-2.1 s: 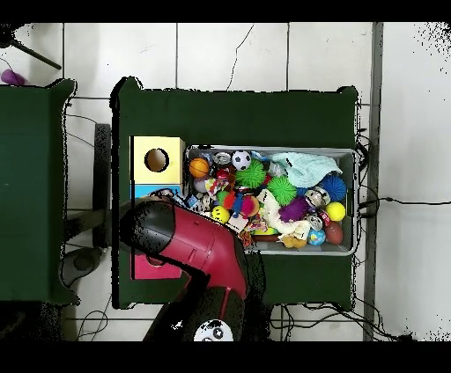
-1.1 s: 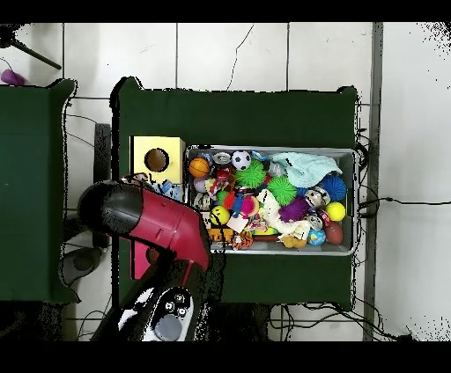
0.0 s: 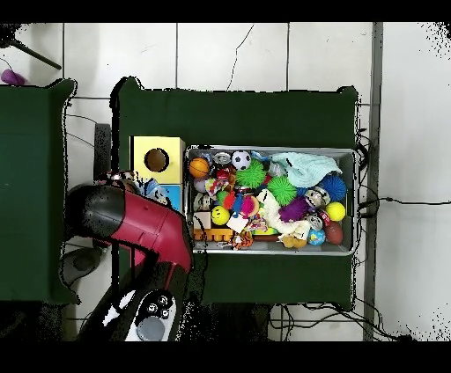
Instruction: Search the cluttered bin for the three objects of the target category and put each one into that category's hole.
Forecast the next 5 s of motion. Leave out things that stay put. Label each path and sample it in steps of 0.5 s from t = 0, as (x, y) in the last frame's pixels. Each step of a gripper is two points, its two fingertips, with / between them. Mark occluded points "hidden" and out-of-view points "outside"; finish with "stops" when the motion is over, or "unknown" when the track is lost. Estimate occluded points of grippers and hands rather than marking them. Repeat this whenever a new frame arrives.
blue and white plush toy: (153, 191) (155, 194) (159, 198) (161, 205) (163, 206) (166, 208) (163, 208) stops
gripper: (138, 188)/(138, 188) (145, 191)/(145, 191) (150, 197)/(150, 197) (148, 206)/(148, 206) (143, 211)/(143, 211) (152, 204)/(152, 204) (155, 204)/(155, 204) (154, 205)/(154, 205) (154, 205)/(154, 205) (155, 205)/(156, 209) (158, 200)/(162, 213)

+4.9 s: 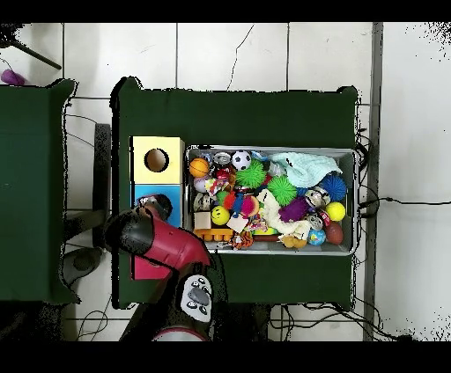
gripper: (158, 200)/(162, 213) (160, 202)/(164, 215) (152, 207)/(157, 221) (154, 212)/(159, 226) (173, 211)/(178, 226) (212, 210)/(216, 226) (223, 220)/(228, 236) (229, 224)/(235, 238) (233, 224)/(239, 238) (227, 221)/(235, 234) (220, 205)/(229, 218)

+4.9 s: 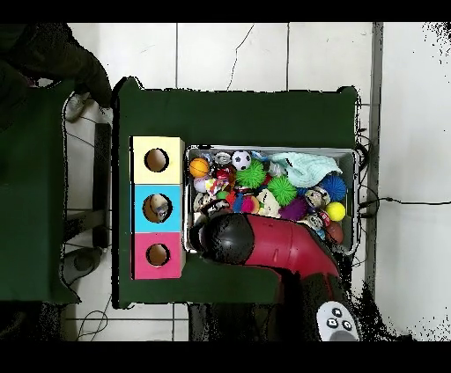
gripper: (222, 209)/(230, 222) (211, 183)/(220, 196) (212, 170)/(221, 183) (216, 164)/(225, 176) (222, 159)/(231, 170) (228, 161)/(237, 171) (219, 162)/(228, 173) (199, 161)/(209, 170) (195, 159)/(205, 168) (197, 158)/(207, 168) (211, 158)/(220, 168)

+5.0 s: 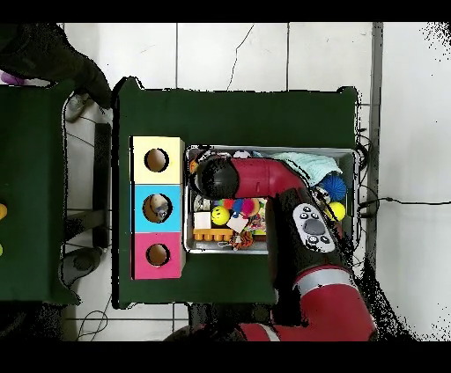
gripper: (211, 158)/(220, 168) (229, 154)/(237, 165) (227, 155)/(236, 165) (222, 157)/(231, 167) (220, 158)/(228, 168) (214, 155)/(223, 165) (211, 153)/(220, 163) (207, 154)/(216, 164) (205, 152)/(214, 162) (212, 157)/(213, 158) (207, 152)/(207, 152)

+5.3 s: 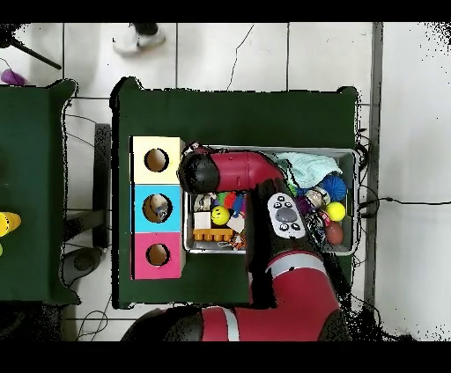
gripper: (204, 153)/(204, 153) (199, 152)/(199, 152) (200, 150)/(200, 150) (205, 149)/(205, 149) (199, 159)/(199, 159) (191, 169)/(191, 169) (194, 171)/(194, 171) (205, 167)/(205, 167) (214, 169)/(214, 169) (212, 165)/(215, 178) (207, 166)/(210, 179)

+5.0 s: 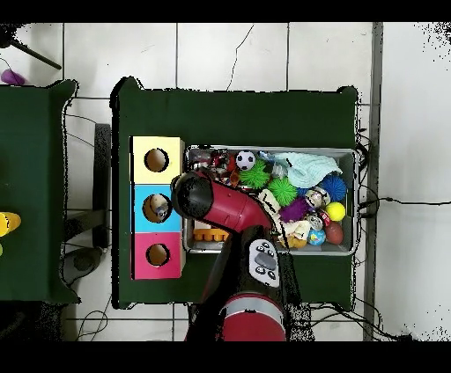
gripper: (206, 166)/(210, 180) (209, 163)/(212, 176) (212, 162)/(214, 175) (210, 160)/(213, 173) (210, 160)/(212, 173) (209, 158)/(211, 172) (206, 153)/(209, 166) (211, 150)/(213, 163) (211, 151)/(213, 164) (211, 143)/(212, 156) (210, 138)/(210, 151)

